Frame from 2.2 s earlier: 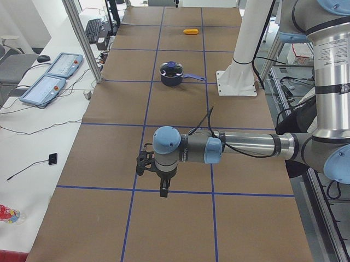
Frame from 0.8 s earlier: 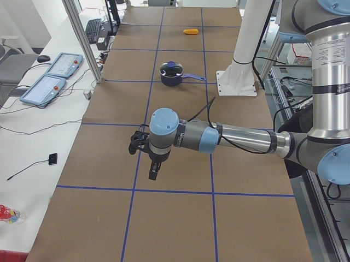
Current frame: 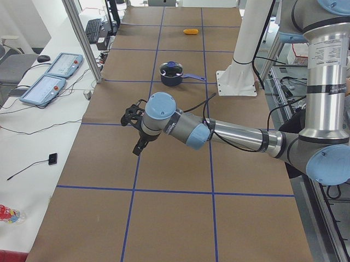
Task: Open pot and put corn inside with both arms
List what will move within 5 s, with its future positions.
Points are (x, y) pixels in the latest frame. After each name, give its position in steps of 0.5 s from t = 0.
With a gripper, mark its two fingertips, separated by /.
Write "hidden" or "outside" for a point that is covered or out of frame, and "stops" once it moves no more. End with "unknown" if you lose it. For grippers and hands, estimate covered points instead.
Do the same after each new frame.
glass lid with blue knob: (171, 68) (171, 68) (171, 68) (171, 68) (171, 68) (171, 68) (172, 68) (172, 67) (173, 67) (170, 85) (165, 107)
robot's left gripper: (138, 151)/(149, 135) (135, 127)/(143, 112) (147, 95)/(151, 84) (163, 73)/(164, 64) (169, 66)/(170, 58) (172, 68)/(172, 61) (172, 69)/(172, 62) (171, 69)/(172, 64) (173, 67)/(173, 61) (172, 76)/(175, 70) (163, 104)/(168, 97)

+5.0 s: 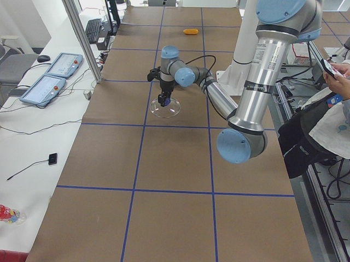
glass lid with blue knob: (165, 108) (169, 138) (176, 156) (177, 160) stops
robot's left gripper: (163, 105)/(168, 99) (166, 138)/(172, 131) (173, 159)/(180, 152) (174, 163)/(181, 155) (171, 163)/(181, 152) (152, 162)/(162, 150) (134, 169)/(147, 155) (136, 182)/(150, 166) stops
robot's right gripper: (165, 7)/(163, 2) (165, 7)/(163, 2) (165, 7)/(163, 2) (165, 7)/(163, 2) (165, 7)/(163, 2) (165, 11)/(163, 6) (172, 19)/(171, 14) (184, 21)/(184, 17) (188, 27)/(187, 23) (189, 35)/(189, 30) (190, 36)/(190, 33)

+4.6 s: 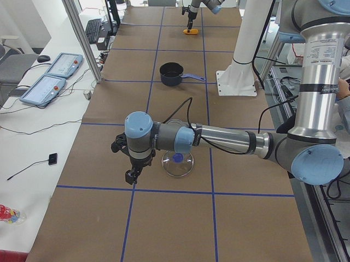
yellow corn cob: (191, 32) (189, 32) (187, 33) (181, 44) (175, 55) (169, 66) (170, 72) (170, 76) stops
robot's left gripper: (135, 181)/(148, 166) (135, 182)/(148, 166) (136, 183)/(149, 167) (141, 187)/(153, 170) (143, 188)/(155, 172) (143, 189)/(155, 172) (144, 189)/(156, 173) (149, 193)/(160, 176) (158, 198)/(167, 179) (164, 194)/(167, 174) (164, 191)/(168, 171)
robot's right gripper: (190, 35)/(190, 30) (190, 36)/(190, 34) (187, 37)/(186, 35) (171, 46)/(172, 43) (166, 59)/(167, 56) (168, 72)/(170, 68) (169, 74)/(171, 69) (161, 66)/(164, 58) (153, 46)/(154, 39) (156, 26)/(155, 20) (169, 10)/(169, 6)

